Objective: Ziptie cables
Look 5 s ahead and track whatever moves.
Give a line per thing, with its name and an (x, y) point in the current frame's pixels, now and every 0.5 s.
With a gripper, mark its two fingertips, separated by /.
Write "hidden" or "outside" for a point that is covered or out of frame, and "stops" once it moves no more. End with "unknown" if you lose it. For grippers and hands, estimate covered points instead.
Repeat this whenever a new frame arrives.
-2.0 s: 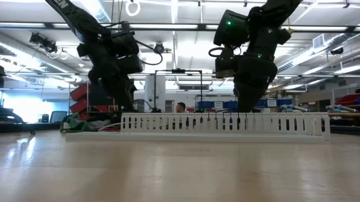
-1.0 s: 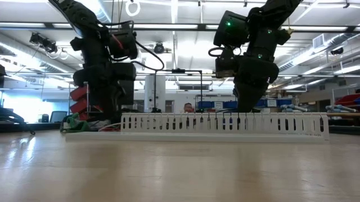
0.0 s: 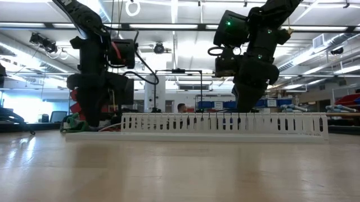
white slotted cable tray: (224, 126) (226, 126) (230, 126) (235, 126) (236, 126) (236, 126) (236, 126) (232, 126) (224, 125) (220, 124) (218, 124)
multicoloured cable bundle: (179, 122) (184, 118) (190, 118) (195, 119) (196, 119) (196, 119) (196, 119) (196, 118) (199, 114) (205, 116) (211, 120)
black zip tie: (236, 112) (236, 111) (241, 111) (245, 111) (246, 111) (246, 111) (246, 111) (244, 111) (240, 111) (238, 111) (237, 111)
robot's left gripper: (95, 127)/(92, 126) (114, 122)/(112, 123) (120, 121)/(119, 122) (146, 109)/(145, 108) (152, 110)/(149, 109) (154, 119)/(152, 119) (150, 125)/(149, 124) (149, 126)/(149, 126) (141, 129)/(141, 129) (136, 132)/(136, 132) (136, 132)/(136, 132)
robot's right gripper: (236, 121)/(236, 121) (243, 109)/(243, 109) (260, 112)/(260, 112) (260, 112)/(260, 112) (260, 112)/(260, 112) (259, 112)/(259, 112) (258, 111)/(258, 111) (257, 111)/(257, 111) (262, 102)/(262, 103) (276, 100)/(275, 100) (288, 107)/(288, 107)

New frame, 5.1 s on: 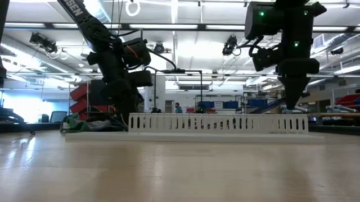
robot's right gripper: (290, 108)/(289, 108) (292, 110)/(292, 110) (293, 109)/(293, 108) (273, 108)/(273, 107) (233, 97)/(234, 98) (233, 103)/(234, 104) (230, 103)/(232, 105) (226, 101)/(229, 103) (225, 101)/(231, 107) (223, 116)/(228, 119) (221, 104)/(225, 108)

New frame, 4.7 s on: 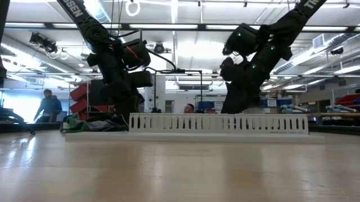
white slotted cable tray: (218, 124) (219, 124) (219, 124) (219, 124) (221, 124) (224, 125) (224, 125) (226, 125) (227, 124) (228, 124) (229, 123)
multicoloured cable bundle: (213, 123) (213, 123) (213, 123) (213, 123) (215, 123) (217, 123) (218, 123) (218, 123) (219, 122) stops
black zip tie: (234, 112) (234, 109) (231, 102) (233, 99) (237, 102) (237, 109) (238, 108) stops
robot's left gripper: (139, 129)/(139, 129) (139, 129)/(139, 129) (139, 129)/(139, 129) (139, 129)/(139, 129) (141, 128)/(141, 128) (143, 128)/(143, 128) (143, 128)/(143, 128) (143, 128)/(143, 128) (144, 127)/(144, 127) (146, 126)/(146, 126) (148, 125)/(148, 125)
robot's right gripper: (222, 115)/(227, 118) (222, 106)/(226, 110) (226, 109)/(226, 109) (231, 109)/(231, 109) (233, 107)/(234, 107) (238, 118)/(238, 118) (241, 117)/(241, 117) (239, 115)/(239, 115) (237, 115)/(237, 115) (240, 116)/(240, 116) (243, 117)/(243, 117)

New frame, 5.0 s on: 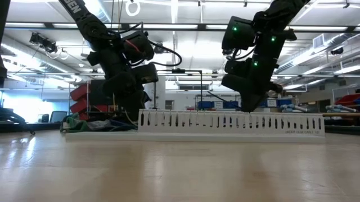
white slotted cable tray: (229, 123) (235, 116) (236, 116) (240, 116) (241, 116) (241, 116) (240, 116) (239, 116) (238, 116) stops
multicoloured cable bundle: (222, 121) (226, 114) (227, 114) (230, 114) (231, 113) (231, 113) (230, 113) (229, 113) stops
black zip tie: (241, 108) (245, 107) stops
robot's left gripper: (148, 125)/(148, 125) (156, 113)/(156, 113) (156, 113)/(156, 113) (158, 110)/(158, 110) (159, 110)/(159, 110) (159, 110)/(159, 110) (158, 111)/(158, 111) stops
robot's right gripper: (243, 117)/(243, 117) (245, 117)/(245, 117) (246, 117)/(246, 117) (247, 126)/(247, 126) (247, 119)/(247, 119) (249, 119)/(249, 119) (247, 119)/(249, 119) (231, 109)/(236, 108) (240, 103)/(245, 102) (249, 103)/(253, 101) (253, 103)/(258, 101)

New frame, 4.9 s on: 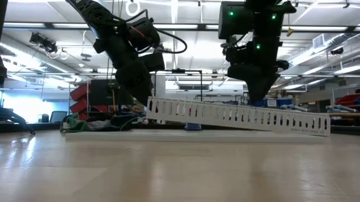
white slotted cable tray: (236, 116) (235, 116) (236, 116) (237, 116) (237, 115) (237, 115) (237, 115) (240, 115) (244, 115) (248, 114) (251, 113)
multicoloured cable bundle: (227, 114) (226, 114) (226, 114) (227, 113) (228, 113) (228, 113) (228, 112) (231, 112) (235, 112) (239, 111) (241, 110)
black zip tie: (247, 105) (247, 106) (248, 106) (248, 106) (248, 106) (249, 106) (249, 105) (251, 105) (255, 105) (258, 104) (262, 103)
robot's left gripper: (156, 112)/(156, 112) (155, 112)/(155, 112) (155, 113)/(155, 113) (157, 112)/(157, 112) (159, 111)/(159, 111) (159, 111)/(159, 111) (162, 108)/(162, 108) (162, 109)/(162, 109) (166, 109)/(166, 109) (168, 108)/(168, 108) (171, 105)/(171, 105)
robot's right gripper: (253, 103)/(258, 101) (252, 108)/(257, 106) (252, 111)/(253, 110) (251, 110)/(251, 109) (249, 110)/(249, 110) (254, 109)/(254, 109) (250, 107)/(250, 107) (253, 114)/(253, 114) (256, 107)/(256, 107) (262, 108)/(262, 108) (264, 99)/(264, 99)

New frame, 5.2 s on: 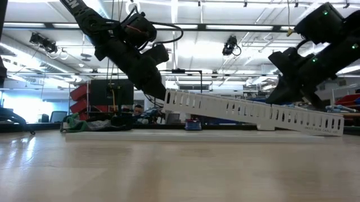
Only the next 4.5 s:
white slotted cable tray: (252, 112) (244, 117) (245, 117) (244, 117) (243, 117) (244, 117) (243, 117) (240, 117) (243, 120) (245, 123)
multicoloured cable bundle: (242, 109) (235, 114) (236, 114) (234, 115) (234, 115) (235, 115) (234, 115) (231, 115) (233, 118) (236, 121)
black zip tie: (263, 102) (258, 102) (256, 97) (253, 100) (253, 101) (253, 102) (253, 101) (251, 101) (254, 104) (256, 107)
robot's left gripper: (173, 102)/(173, 102) (167, 110)/(167, 110) (167, 110)/(167, 110) (166, 111)/(166, 111) (165, 113)/(165, 113) (167, 110)/(167, 110) (166, 112)/(166, 112) (164, 112)/(164, 112) (166, 120)/(166, 120) (167, 120)/(167, 120)
robot's right gripper: (265, 104)/(265, 104) (261, 104)/(261, 104) (257, 102)/(257, 102) (256, 110)/(256, 110) (257, 112)/(257, 112) (256, 111)/(256, 111) (255, 109)/(255, 109) (255, 108)/(255, 108) (256, 109)/(256, 109) (262, 117)/(262, 117)

